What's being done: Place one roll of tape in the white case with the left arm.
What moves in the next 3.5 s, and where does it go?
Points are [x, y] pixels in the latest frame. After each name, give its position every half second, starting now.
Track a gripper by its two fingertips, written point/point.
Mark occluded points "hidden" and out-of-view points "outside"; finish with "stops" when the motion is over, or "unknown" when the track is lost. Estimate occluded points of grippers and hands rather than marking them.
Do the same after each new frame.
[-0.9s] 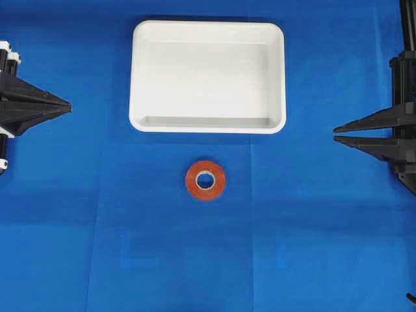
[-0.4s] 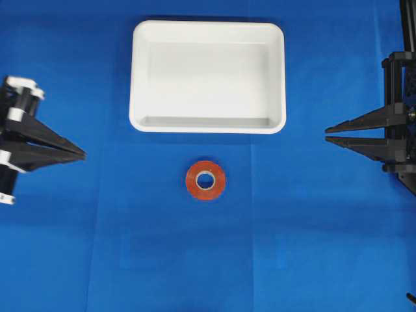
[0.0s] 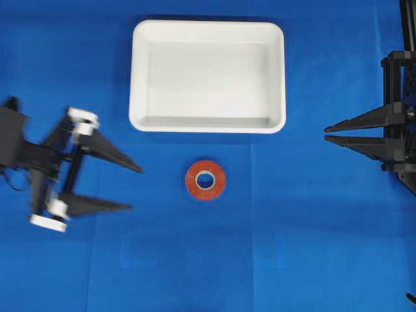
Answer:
orange tape roll: [205, 180] [205, 180] [205, 180] [206, 166] [206, 132] [207, 98] [207, 77] [205, 79]
left gripper: [142, 171]/[131, 207] [185, 165]/[177, 217] [211, 161]/[205, 219] [212, 146]/[206, 197] [211, 113]/[208, 158] [209, 79]/[211, 119] [206, 55]/[210, 97] [198, 46]/[204, 100]
right gripper: [324, 130]/[324, 138] [323, 131]/[323, 139] [322, 132]/[322, 140] [321, 134]/[321, 141] [319, 134]/[319, 142] stops

